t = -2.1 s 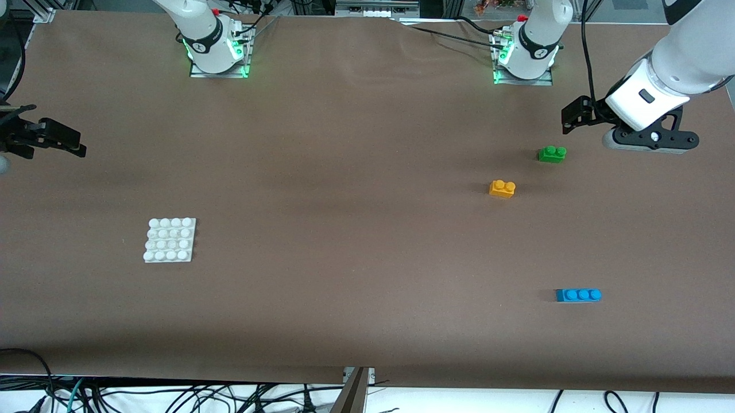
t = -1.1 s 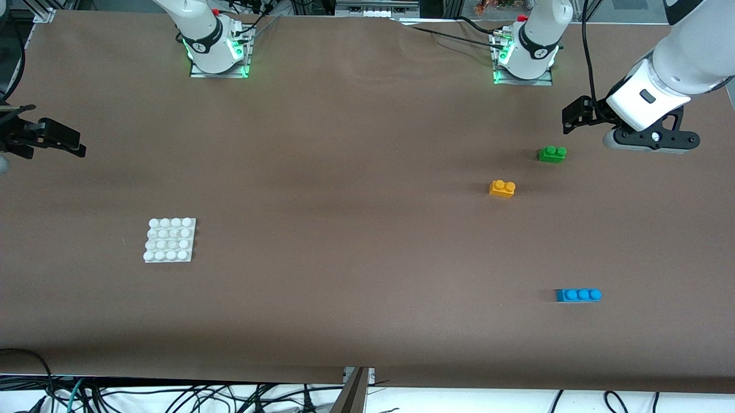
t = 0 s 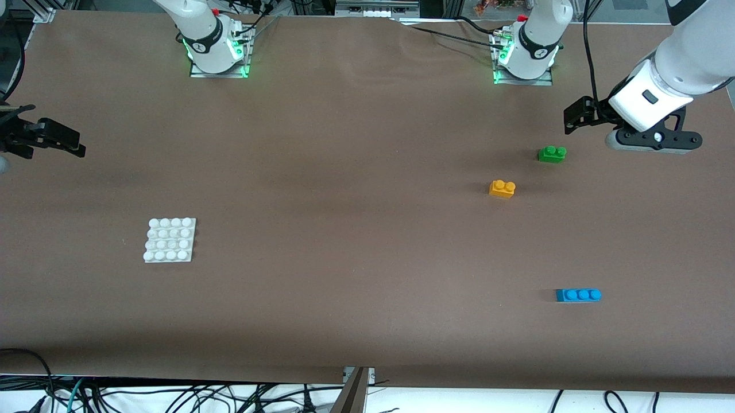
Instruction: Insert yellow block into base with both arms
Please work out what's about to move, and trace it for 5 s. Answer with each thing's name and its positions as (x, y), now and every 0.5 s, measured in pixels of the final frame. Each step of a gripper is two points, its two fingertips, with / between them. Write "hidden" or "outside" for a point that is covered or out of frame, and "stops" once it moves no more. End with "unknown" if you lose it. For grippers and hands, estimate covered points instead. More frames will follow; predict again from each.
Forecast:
white studded base: (170, 240) (170, 240) (170, 240) (170, 240) (170, 240) (170, 240) (170, 240) (170, 240) (173, 240) (193, 243) (233, 244)
robot's left gripper: (568, 129)/(612, 133) (568, 129)/(612, 133) (568, 129)/(612, 133) (567, 130)/(611, 133) (558, 148)/(600, 151) (549, 168)/(589, 171) (560, 152)/(602, 155) stops
robot's right gripper: (33, 154)/(81, 153) (33, 154)/(81, 153) (53, 173)/(98, 172) (93, 214)/(132, 213) (122, 237)/(156, 237) (135, 243)/(167, 242) (141, 243)/(173, 242) (144, 242)/(175, 241) (146, 242)/(176, 241) (169, 246)/(200, 246) (209, 245)/(240, 246)

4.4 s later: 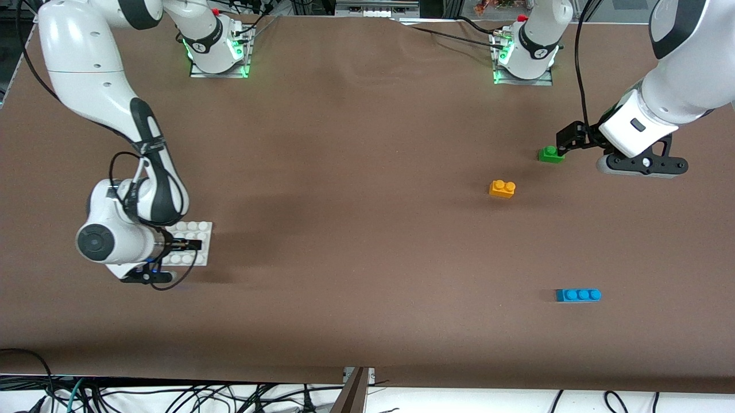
white studded base: (187, 243) (227, 244) (267, 240) (307, 231) (346, 221) (369, 213) (376, 211) (379, 210) stops
robot's right gripper: (164, 245)/(194, 245) (204, 246)/(234, 247) (244, 242)/(274, 244) (288, 230)/(317, 232) (326, 219)/(355, 222) (351, 211)/(380, 213) (356, 211)/(385, 212) (360, 210)/(389, 211) (363, 211)/(392, 209) (357, 216)/(389, 213) (278, 242)/(316, 241)

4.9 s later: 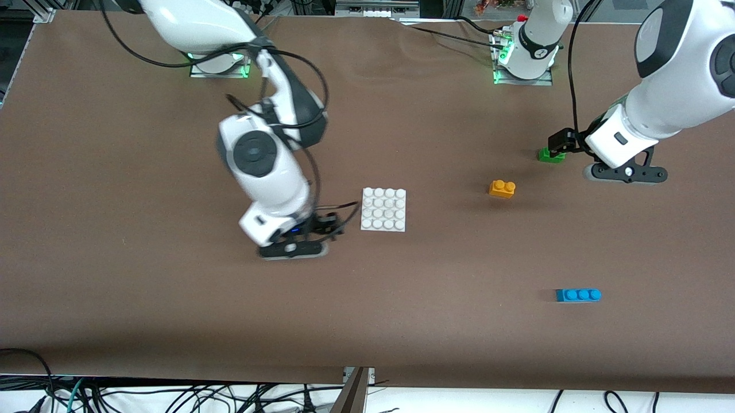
robot's left gripper: (552, 153)/(593, 156) (532, 177)/(569, 180) (495, 180)/(528, 186) (489, 185)/(519, 194) (486, 184)/(514, 193) (489, 187)/(511, 194) (495, 191)/(515, 196) (501, 189)/(524, 195) (449, 193)/(473, 196) (395, 198)/(418, 198) (381, 201)/(403, 201)
robot's right gripper: (292, 240)/(330, 238) (185, 244)/(228, 243) (101, 222)/(149, 223) (38, 194)/(90, 196) (4, 190)/(60, 193) outside/(54, 167) (16, 164)/(67, 163) stops

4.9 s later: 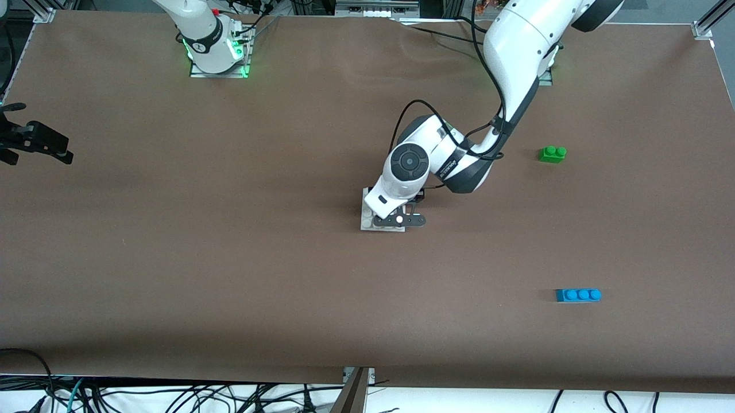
robot's left gripper: (381, 200)/(403, 200) (375, 202)/(397, 202) (375, 202)/(396, 202) (374, 205)/(395, 206) (374, 205)/(395, 206) (373, 202)/(394, 202) (373, 202)/(397, 202) (375, 200)/(406, 200) (414, 186)/(451, 180) (475, 161)/(518, 157) (567, 139)/(613, 138)

